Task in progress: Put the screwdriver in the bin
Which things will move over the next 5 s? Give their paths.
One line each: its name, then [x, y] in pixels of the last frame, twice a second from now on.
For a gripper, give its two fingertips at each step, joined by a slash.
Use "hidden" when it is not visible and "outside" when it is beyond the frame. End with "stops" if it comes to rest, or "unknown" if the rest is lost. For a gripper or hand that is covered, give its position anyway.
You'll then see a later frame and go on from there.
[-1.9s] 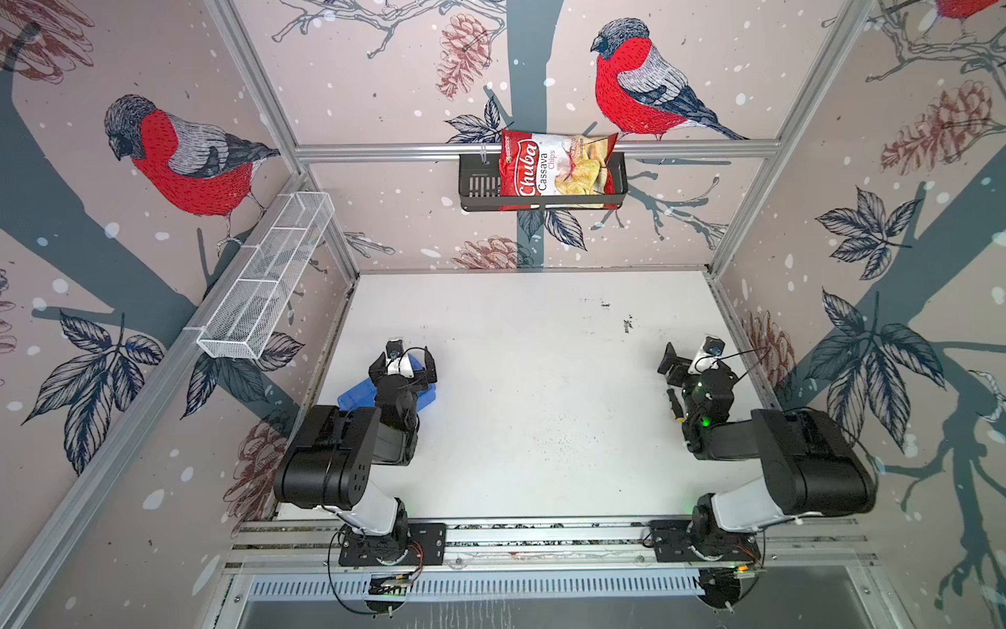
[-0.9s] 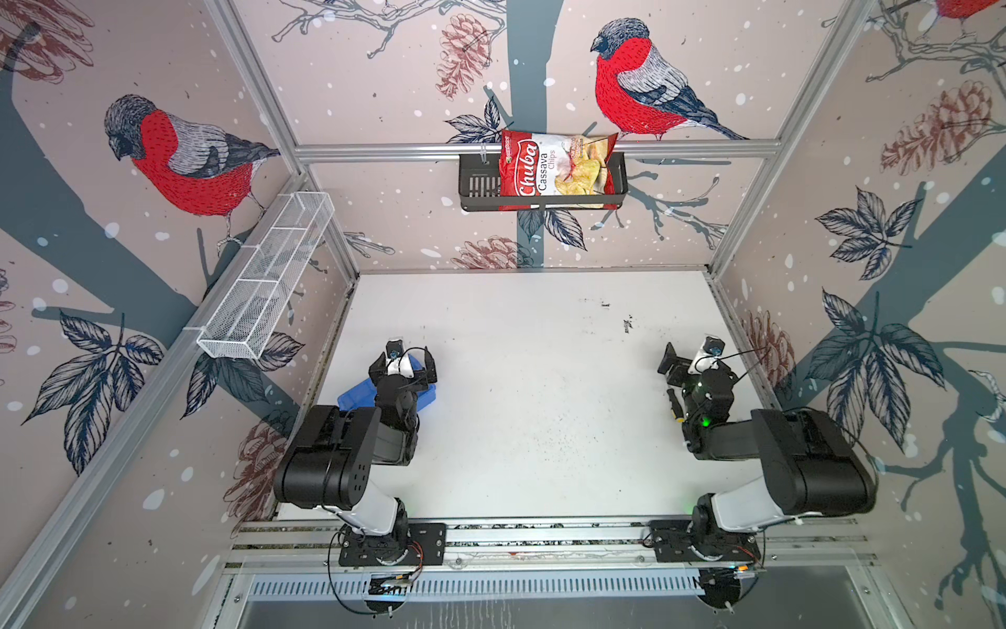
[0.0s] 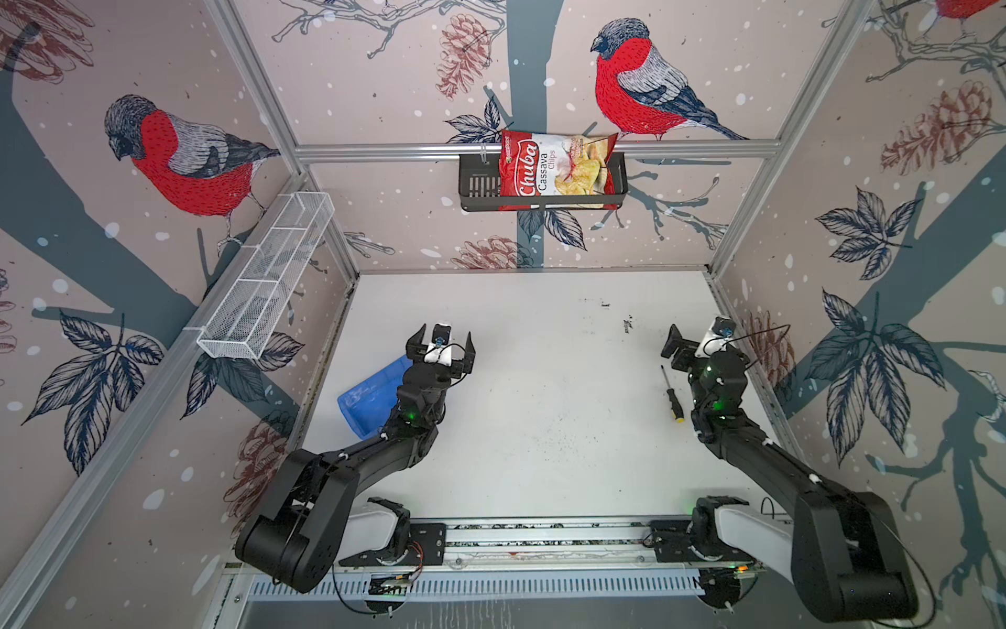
black and yellow screwdriver: [671, 393] [671, 393] [671, 393] [671, 393] [671, 393] [662, 392] [663, 387] [657, 357] [637, 338] [624, 331] [619, 326]
left gripper: [424, 324]/[470, 332] [489, 326]/[527, 349] [544, 346]/[574, 382] [552, 351]/[576, 389] [553, 352]/[577, 388] [552, 352]/[574, 388] [545, 346]/[572, 382] [558, 322]/[591, 355] [586, 330]/[615, 351] [601, 329]/[619, 343] [610, 334]/[618, 340]
right gripper: [673, 324]/[717, 327] [657, 324]/[693, 335] [660, 360]/[689, 370] [652, 375]/[683, 382] [652, 379]/[677, 384] [659, 382]/[666, 384] [660, 377]/[668, 379] [654, 343]/[662, 344] [640, 321]/[646, 321] [625, 314]/[630, 313] [621, 310]/[627, 309]

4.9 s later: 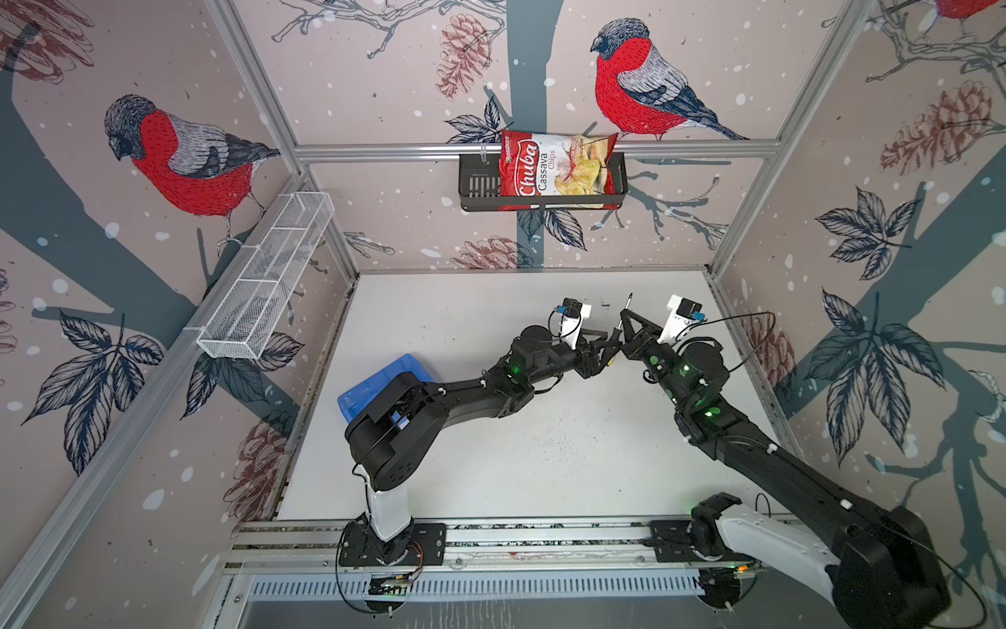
black and yellow screwdriver: [619, 327] [618, 322] [615, 321] [582, 317] [533, 307] [464, 322] hidden hidden hidden hidden hidden
left gripper: [610, 333]/[618, 340] [611, 336]/[618, 342] [609, 337]/[616, 343] [578, 331]/[584, 338] [528, 322]/[534, 327] [459, 338]/[462, 343] [420, 378]/[424, 382] [393, 404]/[398, 408] [375, 404]/[384, 412] [365, 395]/[388, 421] [370, 385]/[399, 404]
right gripper: [621, 311]/[627, 310] [622, 307]/[627, 305] [618, 303]/[635, 303] [608, 311]/[638, 307] [571, 338]/[605, 313] [523, 374]/[555, 340] [503, 392]/[526, 352] [491, 404]/[509, 361] [493, 408]/[510, 364] [497, 406]/[514, 362] [504, 396]/[525, 354]

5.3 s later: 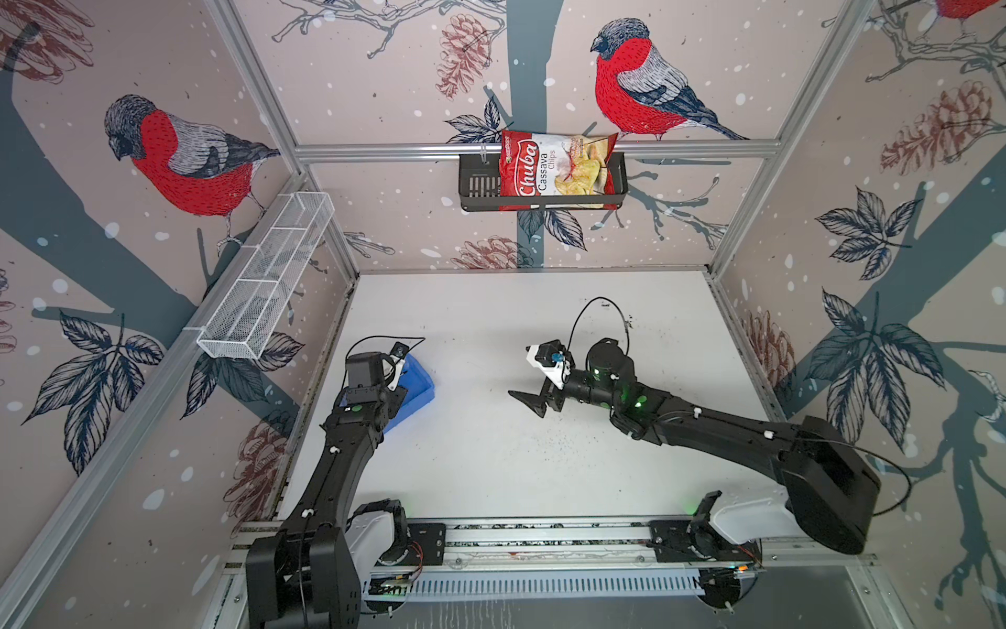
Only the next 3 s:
left gripper: [373, 381]/[406, 395] [395, 346]/[433, 354] [400, 342]/[443, 345] [393, 352]/[435, 351] [386, 354]/[429, 351] stops
right gripper: [508, 392]/[531, 351] [548, 349]/[581, 321] [618, 333]/[657, 325] [673, 341]/[714, 345] stops

